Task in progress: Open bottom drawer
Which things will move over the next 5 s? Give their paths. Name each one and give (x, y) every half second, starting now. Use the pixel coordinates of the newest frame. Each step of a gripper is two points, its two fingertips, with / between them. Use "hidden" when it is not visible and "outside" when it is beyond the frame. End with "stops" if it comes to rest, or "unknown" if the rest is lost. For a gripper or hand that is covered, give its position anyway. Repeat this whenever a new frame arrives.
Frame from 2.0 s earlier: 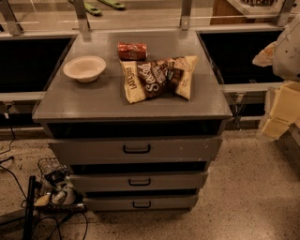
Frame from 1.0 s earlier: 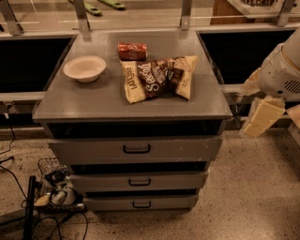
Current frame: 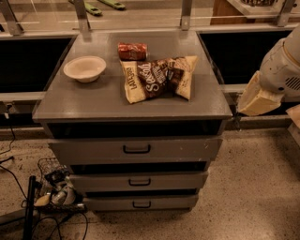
robot gripper with yellow fingers: (238, 108)/(240, 112) (234, 122)/(236, 126) (231, 136)/(233, 141) (228, 152)/(230, 157) (225, 163)/(227, 168) (221, 169)/(224, 175) (214, 179)/(217, 184) (209, 186)/(211, 191) (205, 192)/(207, 197) (201, 198)/(204, 203) (194, 211)/(196, 215)

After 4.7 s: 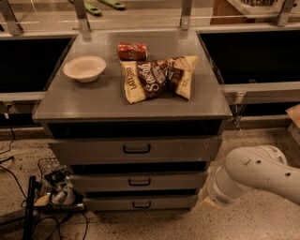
robot gripper with yellow fingers: (200, 200)/(202, 205) (190, 216)/(193, 221) (180, 233)/(183, 237) (180, 234)/(183, 238) (180, 237)/(182, 238) (180, 235)/(182, 238) (180, 229)/(182, 233) (182, 231)/(184, 235) (178, 225)/(180, 229) (173, 218)/(175, 222) (170, 215)/(171, 218)

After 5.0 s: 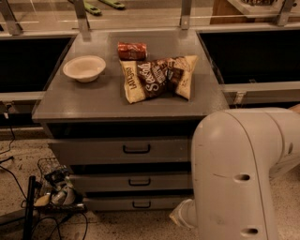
robot gripper with yellow fingers: (170, 215)/(171, 218) (170, 215)/(171, 218) (175, 209)/(168, 220) (187, 196)/(161, 233) (185, 196)/(159, 233) (183, 196)/(157, 231) (178, 198)/(153, 232) (176, 196)/(150, 229) (173, 195)/(147, 225) (171, 192)/(145, 221) (168, 190)/(142, 218)

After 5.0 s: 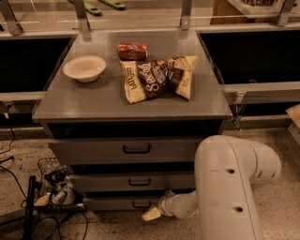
grey drawer with black handle: (141, 202) (141, 202) (141, 202) (141, 202) (141, 202) (141, 202) (141, 203) (140, 206) (140, 211) (141, 216) (141, 216)
robot gripper with yellow fingers: (168, 190)/(142, 218) (169, 190)/(143, 217) (169, 190)/(143, 216) (169, 190)/(143, 215) (169, 191)/(142, 214) (168, 192)/(143, 217) (168, 192)/(142, 218) (166, 198)/(142, 228) (167, 209)/(146, 236) (168, 217)/(150, 238) (168, 215)/(150, 238)

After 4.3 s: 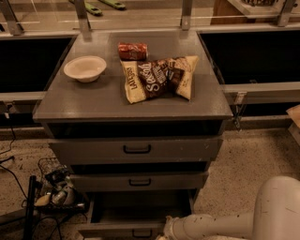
robot gripper with yellow fingers: (168, 217)/(150, 238) (168, 215)/(150, 238) (168, 214)/(149, 238) (168, 214)/(149, 238) (167, 215)/(148, 238) (165, 218)/(151, 238) (168, 234)/(158, 238) (171, 230)/(160, 238) (172, 225)/(159, 238) (172, 220)/(158, 238) (165, 212)/(151, 238)

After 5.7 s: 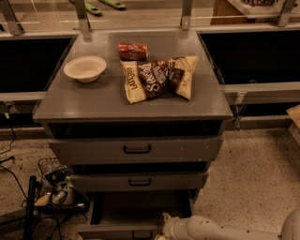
robot gripper with yellow fingers: (164, 214)/(150, 238) (162, 216)/(148, 238) (161, 217)/(147, 238) (160, 218)/(148, 238) (158, 220)/(148, 238) (158, 220)/(148, 238) (158, 219)/(146, 238) (158, 220)/(146, 238) (156, 221)/(148, 238) (154, 225)/(149, 238) (153, 230)/(150, 238)

